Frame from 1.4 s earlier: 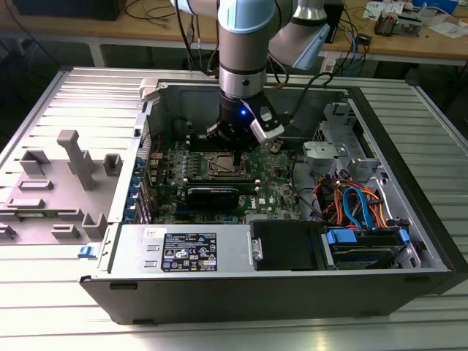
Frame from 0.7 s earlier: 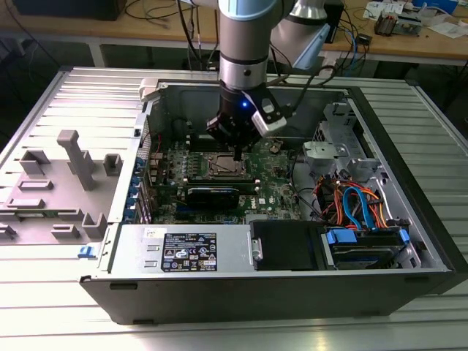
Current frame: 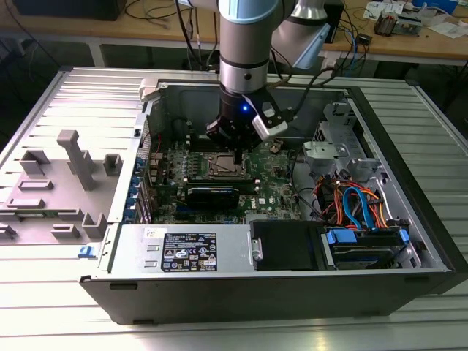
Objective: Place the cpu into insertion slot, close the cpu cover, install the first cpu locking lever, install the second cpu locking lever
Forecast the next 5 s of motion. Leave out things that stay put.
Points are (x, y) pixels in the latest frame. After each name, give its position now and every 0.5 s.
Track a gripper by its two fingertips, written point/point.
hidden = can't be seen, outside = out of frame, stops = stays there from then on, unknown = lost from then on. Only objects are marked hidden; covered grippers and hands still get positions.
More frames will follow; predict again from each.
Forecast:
gripper: (238, 162)/(238, 162) (238, 163)/(238, 163) (238, 163)/(238, 163) (238, 163)/(238, 163) (237, 162)/(237, 162) (237, 160)/(236, 160) (235, 164)/(234, 164) (230, 167)/(230, 167) (226, 170)/(226, 170) stops

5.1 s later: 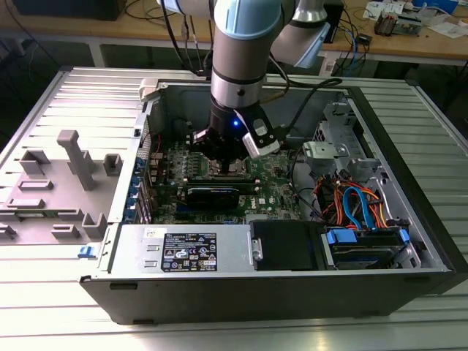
gripper: (225, 171)/(225, 171) (225, 171)/(225, 171) (223, 172)/(222, 172) (220, 173)/(219, 173) (218, 173)/(218, 173) (218, 173)/(218, 173) (218, 174)/(217, 174) (216, 174)/(216, 174) (214, 172)/(214, 172) stops

